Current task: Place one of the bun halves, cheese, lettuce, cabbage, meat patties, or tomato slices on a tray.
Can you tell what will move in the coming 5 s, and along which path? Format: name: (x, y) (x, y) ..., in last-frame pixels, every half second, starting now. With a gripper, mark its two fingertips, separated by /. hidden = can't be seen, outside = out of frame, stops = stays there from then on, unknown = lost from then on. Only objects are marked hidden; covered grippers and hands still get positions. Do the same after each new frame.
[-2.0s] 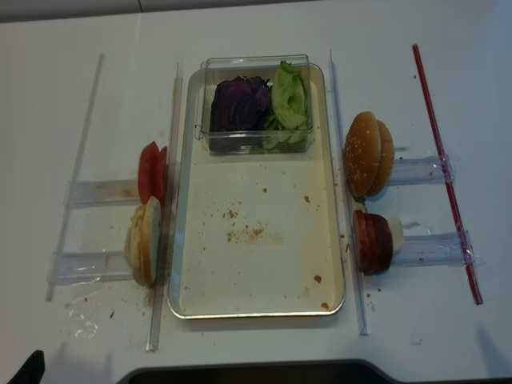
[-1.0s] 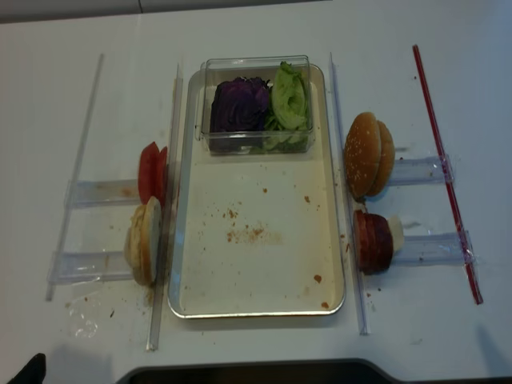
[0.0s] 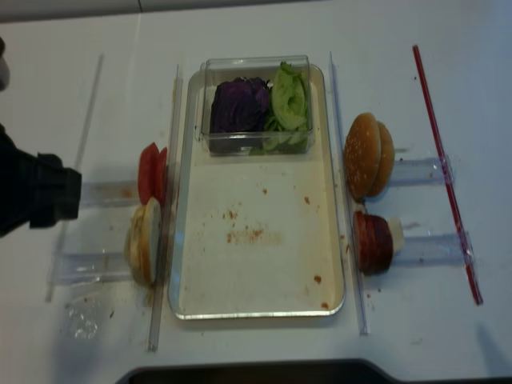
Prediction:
plain bottom bun half: (150, 241) (150, 241) (150, 241) (150, 241) (154, 241) (151, 240) (149, 236) (157, 222) (192, 238) (223, 244) (249, 236)
black robot gripper: (43, 226)/(70, 218) (107, 247)/(131, 247) (139, 237)/(170, 243) (141, 229)/(180, 236) (144, 233)/(179, 234) (142, 235)/(163, 236) (139, 227)/(159, 231) (148, 219)/(163, 222) (181, 233)/(196, 237) (212, 238)/(226, 241) (237, 231)/(249, 232)

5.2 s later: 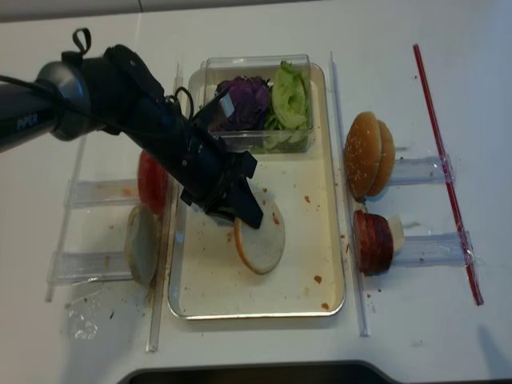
black robot gripper: (246, 228)/(258, 228) (241, 220)/(257, 217) (235, 211)/(255, 205) (230, 199)/(253, 191) (225, 173)/(252, 165) (187, 134)/(218, 133) (113, 124)/(147, 126) (63, 177)/(100, 175) (37, 252)/(76, 247) (11, 327)/(52, 319) (0, 357)/(36, 349)

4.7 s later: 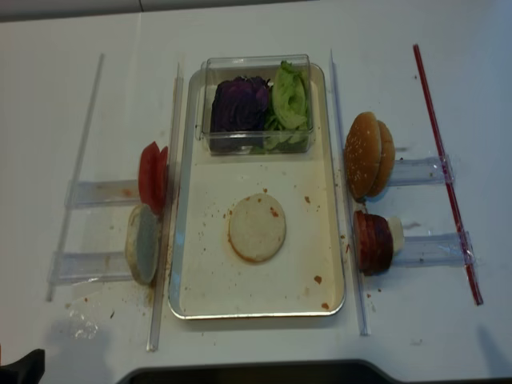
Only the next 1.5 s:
black robot gripper: (0, 360)/(42, 350) (0, 354)/(32, 347) (0, 352)/(28, 345) (0, 351)/(28, 345)

